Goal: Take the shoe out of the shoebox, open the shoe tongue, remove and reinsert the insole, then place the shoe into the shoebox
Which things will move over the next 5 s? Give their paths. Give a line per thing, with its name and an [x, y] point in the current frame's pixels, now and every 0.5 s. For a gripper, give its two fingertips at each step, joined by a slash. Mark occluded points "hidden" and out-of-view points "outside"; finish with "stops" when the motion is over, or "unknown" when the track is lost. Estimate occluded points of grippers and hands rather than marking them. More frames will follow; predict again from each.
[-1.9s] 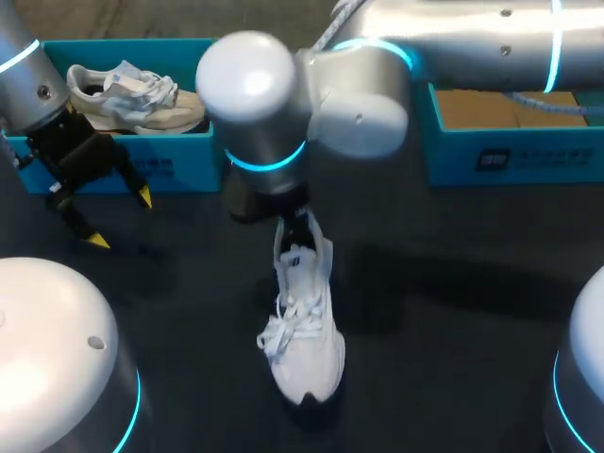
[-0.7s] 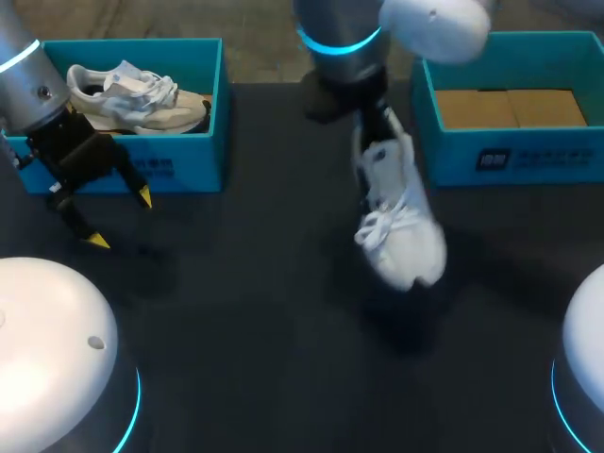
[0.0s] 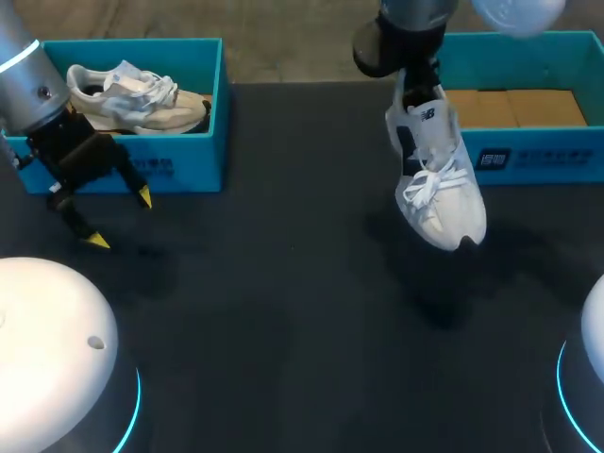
white sneaker: [436, 162] [477, 125] [505, 100] [534, 75] [554, 55] [543, 54] [531, 61] [520, 45] [524, 42] [528, 48] [528, 57]
robot's right gripper: [409, 85]/[405, 79] [454, 47]/[450, 42] [490, 6]/[486, 1] [491, 3]/outside outside outside [569, 13]/[571, 7] [584, 16]/[588, 12] outside outside outside

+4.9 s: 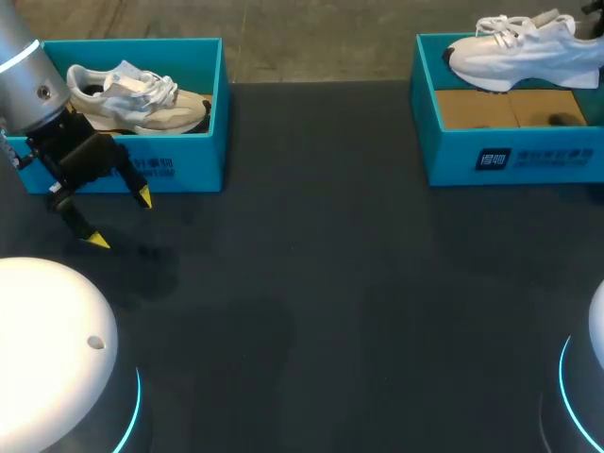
white sneaker: [528, 54] [528, 72] [529, 88] [531, 99] [531, 110] [530, 119] [528, 126] [527, 130] [525, 132] stops
robot's right gripper: outside [602, 66]/outside [601, 81]/outside outside [602, 108]/outside [600, 120]/outside [596, 130]/[601, 128] [591, 139]/[596, 137] [585, 142]/[600, 137] [571, 133]/outside [577, 109]/outside

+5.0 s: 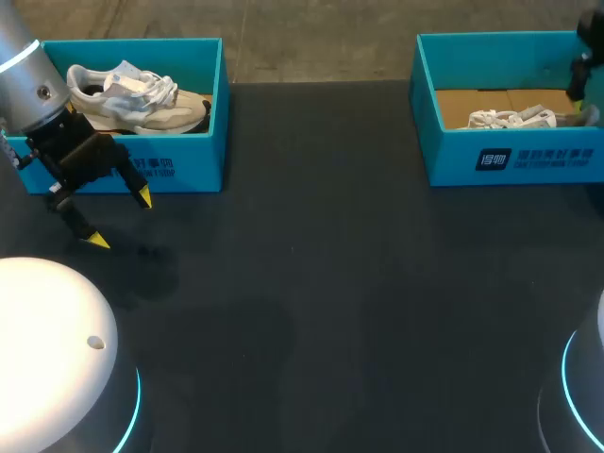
robot's left gripper: [144, 208]/[108, 245] [144, 208]/[108, 245] [144, 208]/[108, 245] [144, 208]/[108, 245] [142, 198]/[103, 235] [91, 142]/[43, 168] [67, 88]/[16, 101] [63, 70]/[14, 82] [63, 59]/[17, 66] [75, 60]/[31, 64] [80, 73]/[38, 75]
robot's right gripper: [577, 109]/outside [574, 95]/outside [557, 104]/outside [539, 106]/[591, 104] stops

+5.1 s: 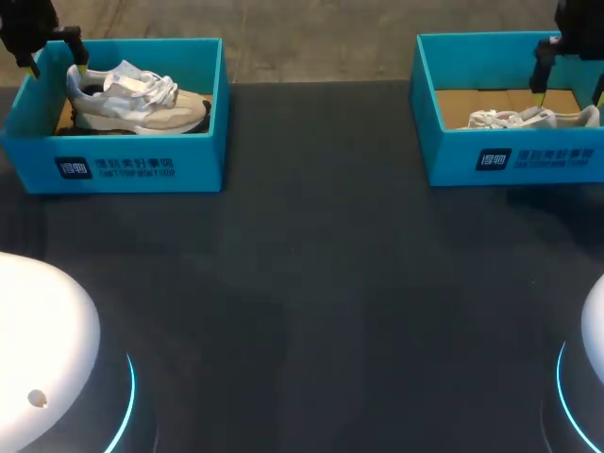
beige and white sneaker: [137, 102] [137, 102] [137, 102] [137, 102] [138, 102] [139, 103] [139, 99] [132, 82] [125, 64] [101, 42] [88, 24]
robot's left gripper: [82, 74]/[39, 76] [90, 80]/[49, 79] [91, 81]/[51, 80] [96, 86]/[56, 84] [96, 93]/[58, 90] [92, 98]/[68, 96] [83, 99]/[75, 99] [74, 86]/[67, 85] [59, 64]/[51, 64] [29, 43]/[21, 43] [10, 27]/[1, 26]

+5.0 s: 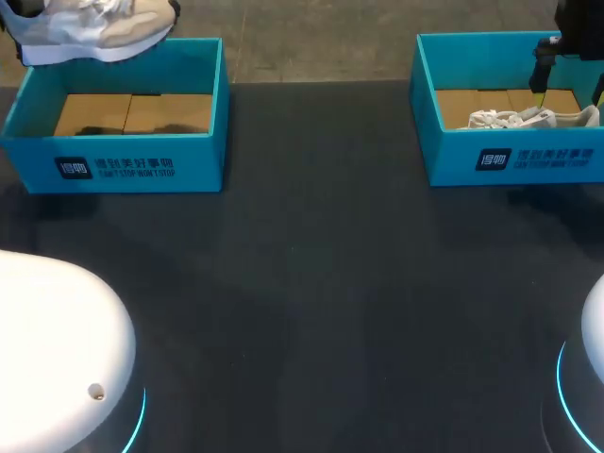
beige and white sneaker: [88, 24] [121, 57] [162, 107] [192, 162] [202, 177] [250, 260] [273, 300] [293, 306] [317, 317] [327, 340] [329, 341]
robot's left gripper: [10, 27]/[1, 26] [39, 61]/[30, 60] [76, 112]/[65, 111] [95, 158]/[84, 158] [105, 175]/[94, 174] [145, 251]/[134, 250] [170, 288]/[159, 287] [195, 300]/[185, 300] [222, 310]/[213, 310] [235, 327]/[225, 327] [238, 327]/[230, 327]

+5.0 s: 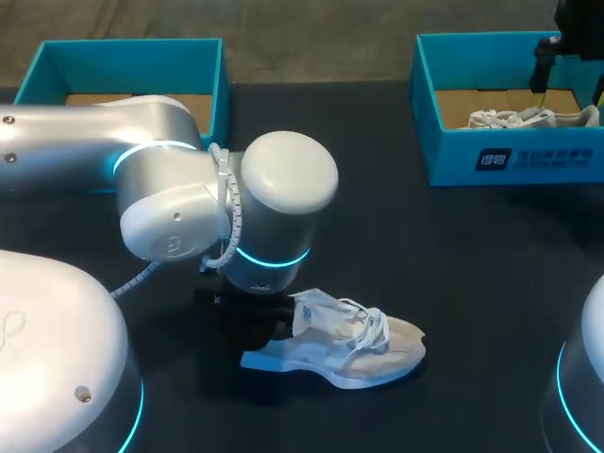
robot's left gripper: [238, 327]/[230, 327] [254, 327]/[226, 325] [270, 308]/[214, 315] [251, 289]/[195, 311] [233, 284]/[182, 319] [226, 281]/[176, 319] [202, 274]/[168, 320] [177, 292]/[148, 341] [181, 301]/[156, 351] [187, 315]/[162, 365] [191, 318]/[169, 367]

